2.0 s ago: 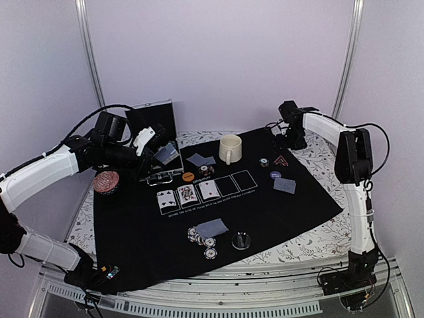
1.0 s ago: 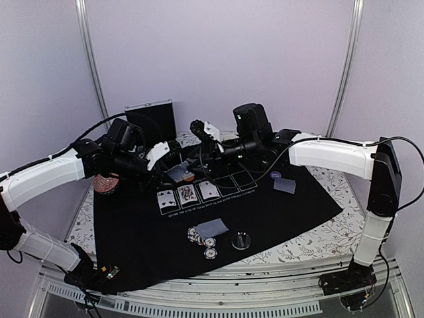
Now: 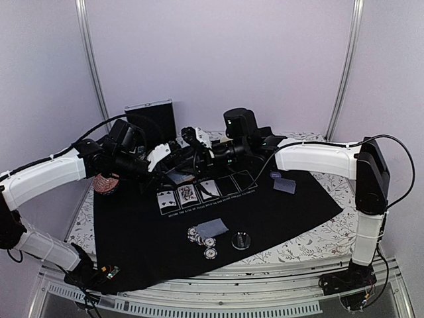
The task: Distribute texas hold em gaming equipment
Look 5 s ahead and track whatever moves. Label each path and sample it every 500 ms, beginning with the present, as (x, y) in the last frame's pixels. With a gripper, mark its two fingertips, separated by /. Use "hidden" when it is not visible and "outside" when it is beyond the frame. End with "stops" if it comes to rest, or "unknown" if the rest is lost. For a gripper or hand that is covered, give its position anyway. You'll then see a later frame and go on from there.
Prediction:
blue-backed card deck: (180, 175) (180, 175) (180, 175) (177, 169) (169, 166) (169, 177) (169, 178) (168, 175) stops
blue-backed playing card: (180, 174) (178, 172) (197, 155) (225, 157) (229, 175) (229, 181) (229, 182) (226, 182) (225, 185) stops
blue-backed playing card: hidden hidden (198, 156) (225, 158) (229, 175) (229, 181) (229, 182) (226, 182) (225, 185) stops
robot's left gripper: (175, 181)/(177, 188) (175, 181)/(177, 188) (175, 181)/(177, 188) (171, 176)/(174, 182) (163, 170)/(167, 178) (167, 178)/(169, 187) (163, 180)/(166, 191) (161, 174)/(164, 184) stops
robot's right gripper: (176, 170)/(176, 164) (181, 164)/(181, 163) (201, 145)/(201, 145) (235, 149)/(235, 149) (239, 174)/(239, 174) (240, 179)/(240, 179) (239, 180)/(240, 180) (236, 179)/(237, 179) (235, 183)/(238, 186) (235, 185)/(236, 186) (239, 186)/(240, 186)

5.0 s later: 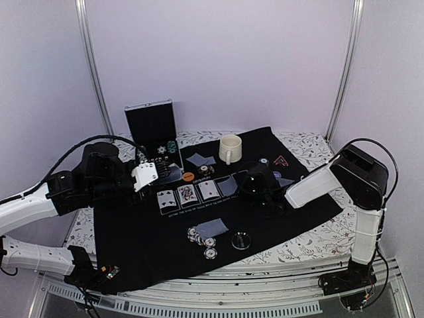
blue-backed card deck: (168, 174) (174, 197) (171, 229) (169, 245) stops
blue-backed playing card: (228, 186) (230, 169) (225, 180) (215, 190) (205, 196) (202, 198) (200, 199) (215, 197) (220, 194) (219, 193) (215, 186)
blue-backed playing card: (228, 186) (230, 170) (225, 181) (215, 192) (207, 198) (206, 200) (206, 201) (221, 199) (225, 196) (224, 194) (226, 190)
robot's left gripper: (161, 174)/(164, 185) (178, 199)/(179, 210) (171, 235)/(170, 251) (167, 220)/(168, 249) (179, 181)/(185, 196) (189, 193)/(188, 200) (190, 195)/(190, 202) (205, 198)/(205, 198) (213, 191)/(213, 191) (212, 191)/(213, 191) (210, 183)/(210, 185)
robot's right gripper: (240, 187)/(240, 187) (252, 152)/(252, 152) (244, 169)/(244, 169) (231, 183)/(232, 183) (216, 187)/(216, 187) (211, 189)/(211, 189) (210, 183)/(210, 183) (229, 184)/(229, 182) (245, 194)/(245, 183) (235, 191)/(235, 190) (237, 188)/(237, 188)

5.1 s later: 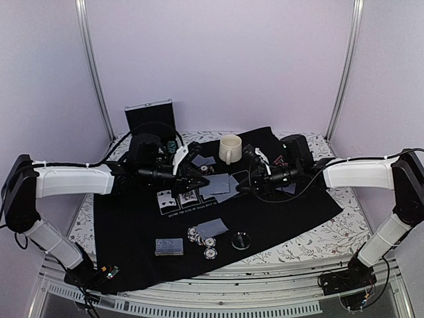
blue-backed playing card: (214, 185) (197, 164) (185, 168) (176, 160) (175, 160) (174, 162) (174, 160) (174, 162) stops
blue-backed playing card: (226, 189) (248, 176) (231, 176) (232, 180) (231, 182) (231, 182) (231, 182) (229, 183) (226, 184) stops
robot's left gripper: (208, 181)/(208, 183) (191, 164)/(191, 164) (180, 167)/(180, 167) (169, 160)/(169, 160) (170, 161)/(170, 161) (168, 162)/(168, 162) (169, 159)/(169, 160) (170, 161)/(170, 161) stops
robot's right gripper: (238, 188)/(238, 188) (254, 181)/(254, 181) (237, 180)/(237, 180) (237, 179)/(236, 186) (233, 189)/(233, 202) (222, 148)/(233, 151) (236, 179)/(247, 176) (233, 183)/(238, 182) (230, 186)/(237, 185) (233, 170)/(242, 169) (231, 186)/(237, 187)

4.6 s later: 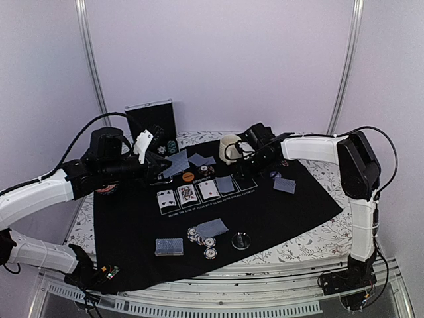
blue-backed playing card: (174, 164) (174, 164) (174, 165) (176, 166) (184, 166) (195, 163) (216, 163) (250, 169) (246, 175) (244, 178) (246, 180)
robot's left gripper: (170, 164)/(170, 164) (170, 164)/(170, 164) (170, 164)/(170, 164) (170, 166)/(170, 166) (179, 169)/(180, 169) (181, 175)/(181, 176) (158, 149)/(176, 169) (149, 152)/(170, 170) (149, 153)/(169, 171) (150, 153)/(170, 171) (149, 151)/(170, 167)
robot's right gripper: (234, 177)/(241, 176) (231, 187)/(234, 188) (235, 187)/(236, 187) (234, 185)/(241, 184) (195, 164)/(198, 147) (191, 171)/(191, 171) (252, 156)/(252, 156) (253, 169)/(253, 169) (249, 176)/(249, 176) (245, 175)/(253, 183) (261, 143)/(281, 150)

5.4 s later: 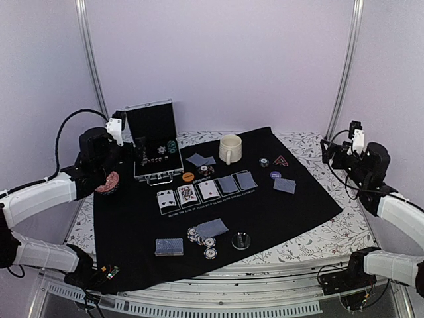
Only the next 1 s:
robot's left gripper: (119, 136)/(144, 139) (91, 167)/(115, 166) (94, 163)/(117, 163)
robot's right gripper: (320, 141)/(342, 143) (324, 171)/(347, 170) (321, 160)/(342, 158)

